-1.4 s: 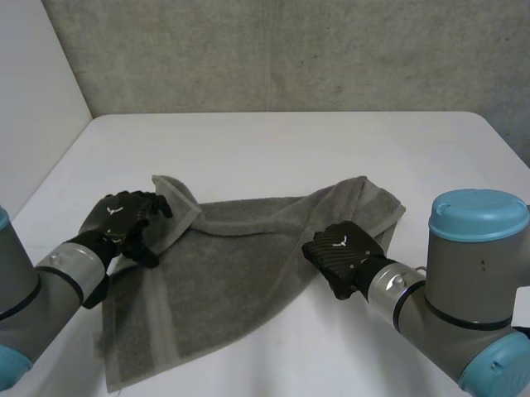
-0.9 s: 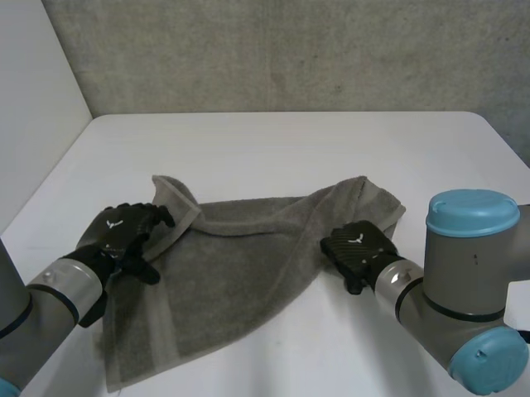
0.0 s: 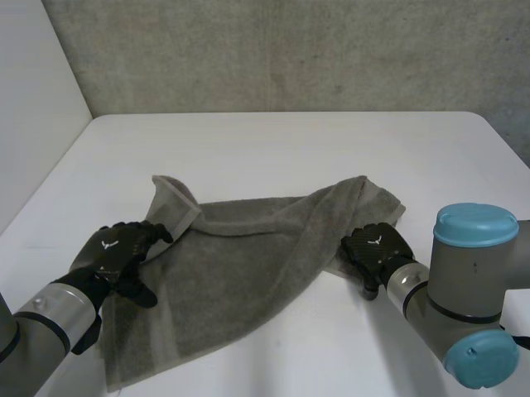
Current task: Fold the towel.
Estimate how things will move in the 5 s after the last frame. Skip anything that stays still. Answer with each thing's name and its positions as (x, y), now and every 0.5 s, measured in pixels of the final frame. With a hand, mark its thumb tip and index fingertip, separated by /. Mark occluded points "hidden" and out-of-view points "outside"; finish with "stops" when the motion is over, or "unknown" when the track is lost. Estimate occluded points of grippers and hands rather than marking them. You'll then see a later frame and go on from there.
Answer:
grey towel: (228, 265) (227, 264) (226, 263) (227, 263) (229, 263) (231, 263) (238, 255) (254, 238) (257, 236) (255, 234) (274, 219)
left hand: (152, 303)/(171, 241) (153, 304)/(171, 242) (153, 305)/(171, 243) (148, 341)/(174, 273) (142, 373)/(178, 298) (139, 371)/(175, 309) (134, 328)/(155, 305) (123, 269)/(137, 252) (120, 262)/(133, 245) (120, 262)/(132, 245) (102, 211)/(115, 192)
right hand: (369, 296)/(346, 256) (368, 272)/(347, 242) (366, 248)/(348, 229) (386, 241)/(370, 223) (399, 248)/(383, 225) (398, 252)/(381, 228) (397, 260)/(379, 231) (394, 286)/(372, 239) (382, 285)/(363, 245) (381, 263)/(366, 237) (440, 171)/(424, 148)

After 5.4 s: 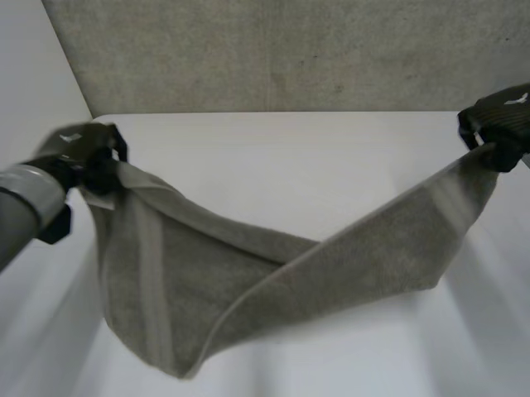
grey towel: (262, 266) (244, 79) (269, 156) (319, 244) (312, 252) (290, 243) (283, 222) (249, 109) (258, 182) (252, 205) (239, 203)
left hand: (111, 184)/(123, 165) (105, 39)/(119, 27) (143, 175)/(153, 161) (142, 207)/(152, 187) (141, 183)/(155, 158) (144, 156)/(161, 127) (142, 130)/(158, 101) (129, 57)/(140, 32) (138, 176)/(150, 158) (134, 177)/(148, 159) (125, 135)/(141, 116)
right hand: (495, 165)/(474, 149) (484, 43)/(467, 25) (428, 199)/(409, 181) (491, 356)/(450, 323) (434, 330)/(391, 287) (338, 263)/(300, 212) (318, 159)/(300, 132) (348, 81)/(329, 58) (348, 224)/(322, 202) (351, 277)/(324, 235) (357, 294)/(330, 227)

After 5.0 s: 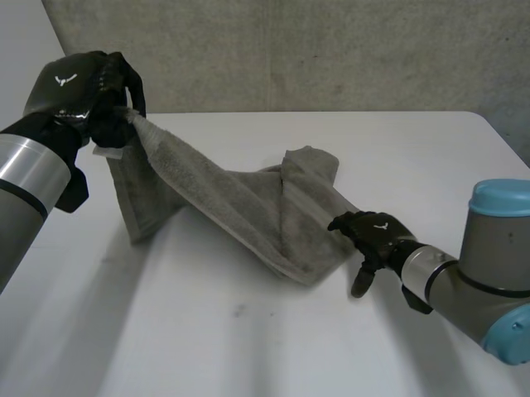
grey towel: (239, 203) (238, 212) (237, 221) (238, 227) (238, 229) (238, 229) (236, 228) (241, 229) (273, 236) (305, 243) (292, 152)
left hand: (125, 135)/(141, 116) (125, 143)/(141, 124) (124, 151)/(141, 132) (123, 163)/(139, 146) (123, 170)/(138, 154) (124, 170)/(138, 154) (124, 170)/(139, 154) (125, 177)/(139, 162) (127, 212)/(141, 196) (130, 246)/(142, 230) (114, 110)/(128, 102)
right hand: (357, 294)/(330, 227) (356, 274)/(332, 213) (355, 255)/(334, 198) (353, 250)/(329, 207) (353, 251)/(325, 216) (349, 246)/(323, 217) (342, 240)/(319, 217) (354, 233)/(333, 216) (438, 228)/(417, 213) (522, 223)/(501, 210) (501, 104)/(483, 93)

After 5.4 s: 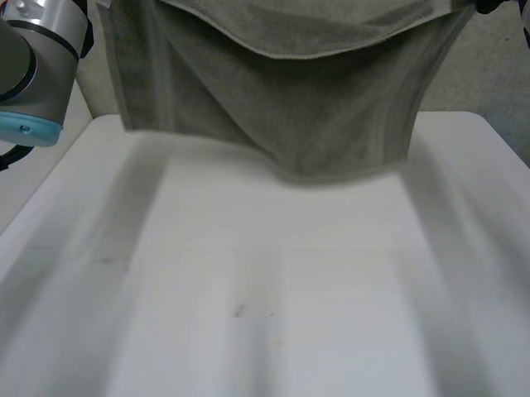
grey towel: (282, 79) (296, 161) (313, 233) (316, 237) (308, 225) (305, 222) (304, 220) (304, 219) (304, 219) (304, 219) (312, 220)
left hand: (101, 0)/(116, 0) (135, 165)/(148, 149) (130, 256)/(147, 238) (152, 225)/(167, 211) (163, 201)/(174, 188) (165, 206)/(178, 175) (152, 199)/(166, 138) (156, 217)/(172, 144) (163, 238)/(181, 160) stops
right hand: (484, 8)/(468, 0) (472, 152)/(459, 140) (528, 242)/(524, 229) (500, 221)/(484, 213) (455, 193)/(442, 186) (444, 190)/(433, 165) (455, 158)/(443, 105) (462, 198)/(446, 158) (471, 248)/(453, 223) (486, 251)/(473, 222) (479, 250)/(465, 227)

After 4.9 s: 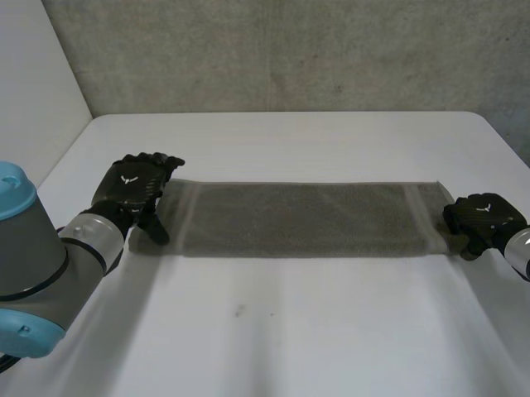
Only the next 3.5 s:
grey towel: (304, 219) (343, 223) (340, 227) (299, 228) (296, 228) (297, 229) (301, 232) (284, 234)
left hand: (165, 241)/(183, 162) (166, 242)/(184, 162) (163, 235)/(181, 153) (167, 230)/(186, 146) (185, 226)/(203, 139) (186, 226)/(201, 136) (185, 225)/(200, 135) (181, 215)/(195, 122)
right hand: (466, 256)/(452, 231) (528, 227)/(515, 211) (382, 179)/(361, 156) (267, 264)/(238, 232) (390, 268)/(367, 230) (389, 259)/(370, 229) (372, 254)/(354, 229) (267, 253)/(238, 222)

